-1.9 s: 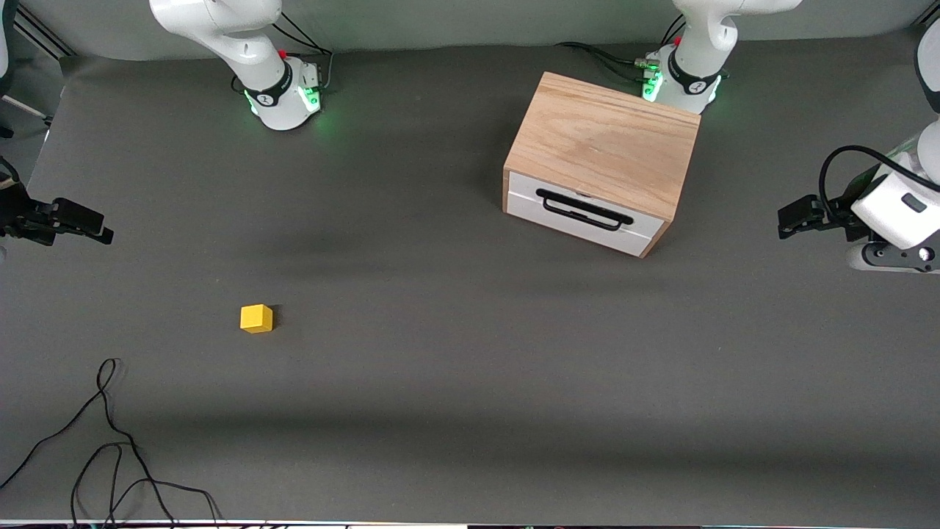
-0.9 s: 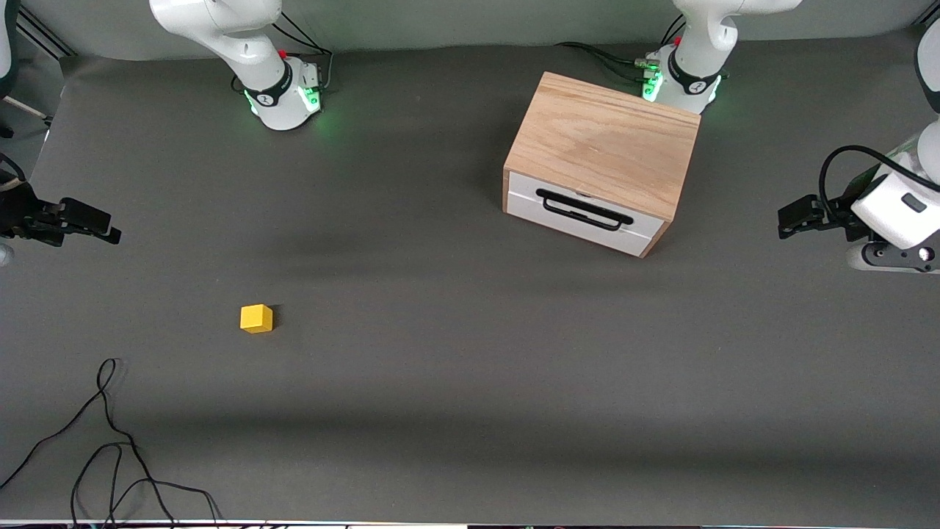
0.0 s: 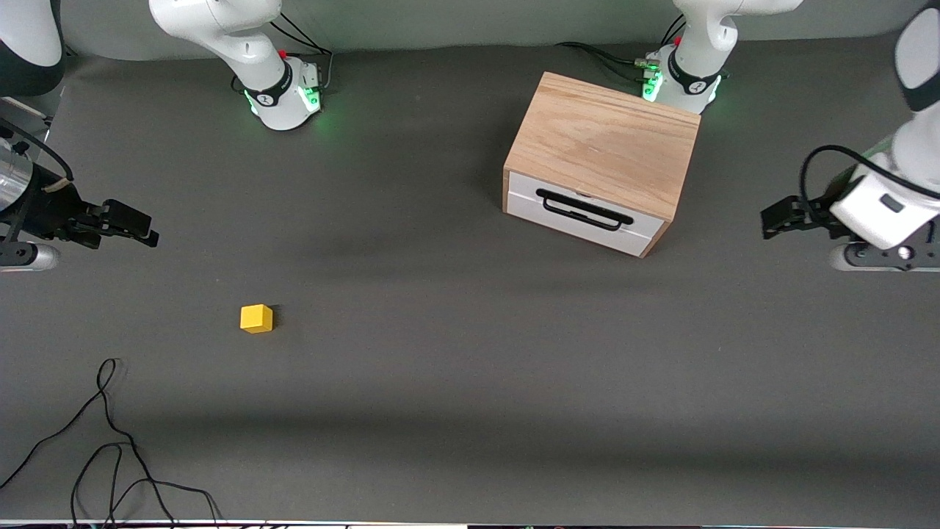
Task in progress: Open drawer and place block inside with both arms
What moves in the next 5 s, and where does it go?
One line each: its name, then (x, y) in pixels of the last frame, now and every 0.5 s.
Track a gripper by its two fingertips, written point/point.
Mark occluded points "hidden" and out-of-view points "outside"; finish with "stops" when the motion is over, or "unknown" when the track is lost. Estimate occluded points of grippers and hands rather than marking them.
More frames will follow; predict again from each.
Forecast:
robot's left gripper: (769, 233)/(831, 233) (705, 230)/(762, 218) (653, 228)/(699, 198) (609, 228)/(642, 187) (606, 224)/(634, 181) (605, 220)/(633, 175) (585, 226)/(609, 180) (582, 231)/(606, 186) (580, 247)/(601, 204) (573, 247)/(593, 207) (573, 249)/(592, 209)
robot's right gripper: (101, 243)/(154, 241) (115, 241)/(168, 242) (114, 241)/(167, 242) (114, 241)/(167, 242) (116, 241)/(169, 242) (128, 240)/(182, 239) stops

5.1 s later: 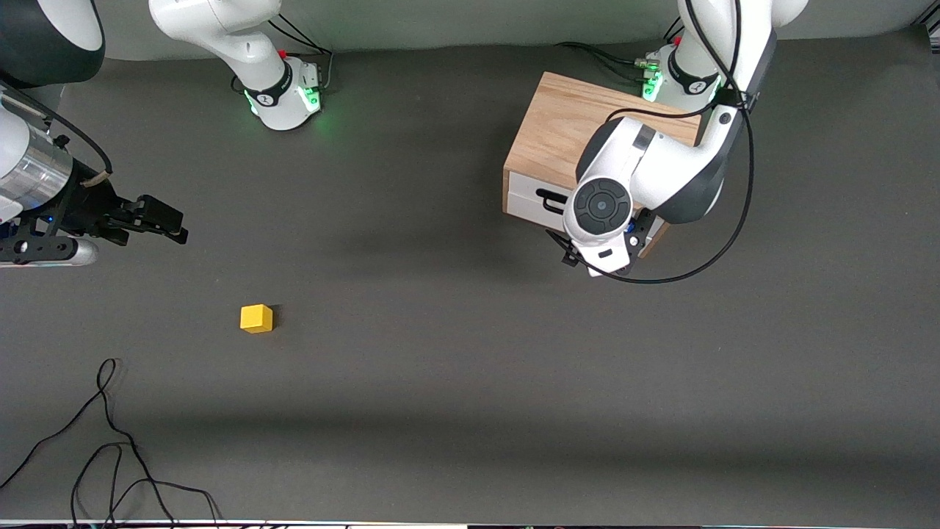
white-fronted wooden drawer with black handle: (595, 182) (595, 182) (595, 182) (595, 182) (595, 183) (592, 190) (588, 198) (585, 208) (582, 216) (579, 223) (577, 230)
robot's left gripper: (574, 249)/(592, 210) (574, 250)/(591, 211) (571, 249)/(586, 210) (569, 254)/(583, 216) (568, 257)/(583, 219) (566, 269)/(580, 230) (560, 280)/(574, 241) (555, 294)/(569, 255) (552, 306)/(566, 266) (548, 314)/(562, 273) (548, 322)/(561, 281)

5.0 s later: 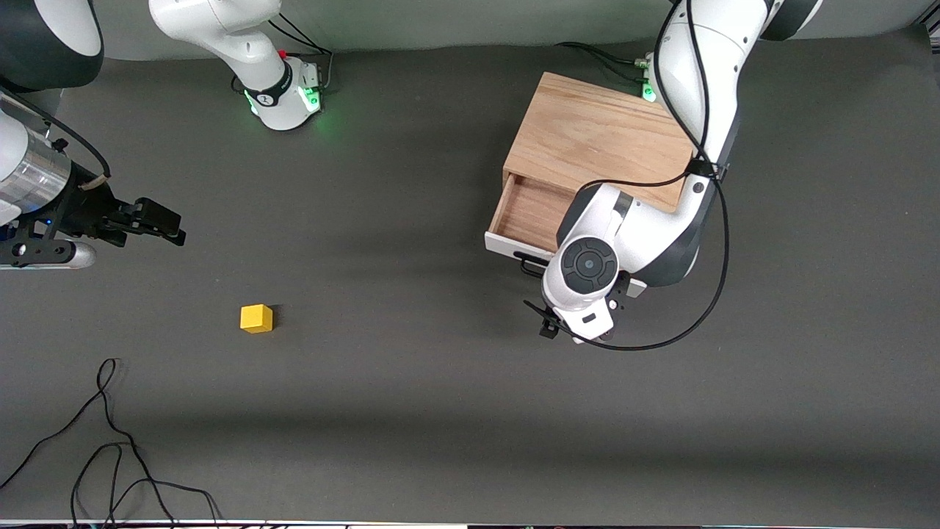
robot's left gripper: (548, 322)/(561, 281) (546, 326)/(559, 285) (548, 332)/(563, 290) (599, 321)/(632, 282) (696, 284)/(746, 257) (778, 250)/(835, 233) (788, 229)/(847, 218) (797, 225)/(858, 223) (787, 224)/(848, 223) stops
robot's right gripper: (127, 241)/(181, 240) (127, 241)/(181, 240) (127, 241)/(181, 240) (127, 241)/(181, 240) (141, 261)/(192, 262) (147, 277)/(195, 281) (177, 296)/(224, 300) (207, 308)/(249, 310) (223, 311)/(262, 312) (231, 317)/(269, 317) (235, 321)/(269, 321)

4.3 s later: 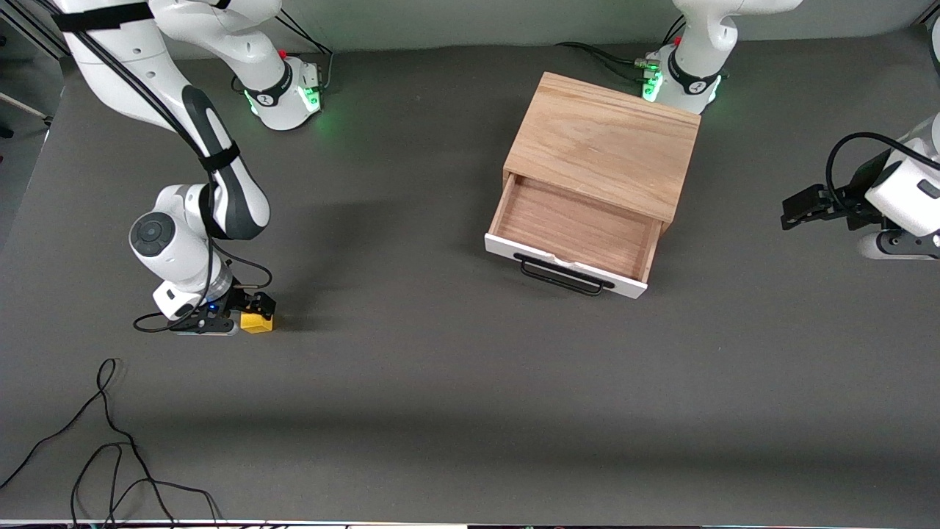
yellow block: (257, 319) (258, 319) (258, 319) (258, 319) (277, 305) (300, 288) (355, 260) (467, 216) hidden hidden hidden
robot's right gripper: (228, 315)/(266, 316) (232, 320)/(270, 320) (241, 322)/(263, 322) (249, 320)/(271, 320) (249, 316)/(274, 315) (282, 294)/(310, 294) (338, 260)/(367, 262) (450, 216)/(480, 220) (501, 217)/(529, 222) (529, 228)/(554, 234) (532, 228)/(557, 234)

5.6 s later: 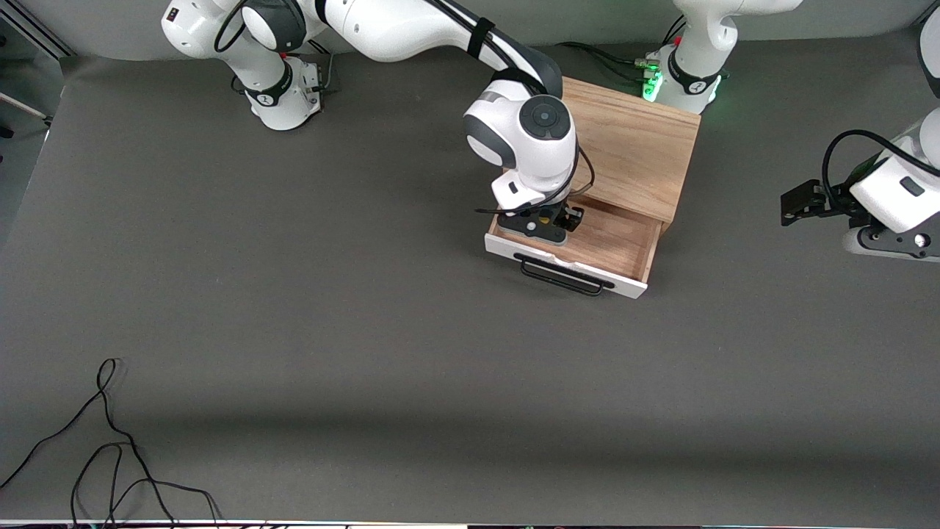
robot's right gripper: (534, 225)/(557, 232) (532, 220)/(563, 228) (531, 217)/(572, 227) (512, 222)/(557, 236) (439, 244)/(488, 258) (340, 269)/(388, 283) (227, 265)/(274, 273) (140, 249)/(186, 258) (136, 244)/(186, 248) stops

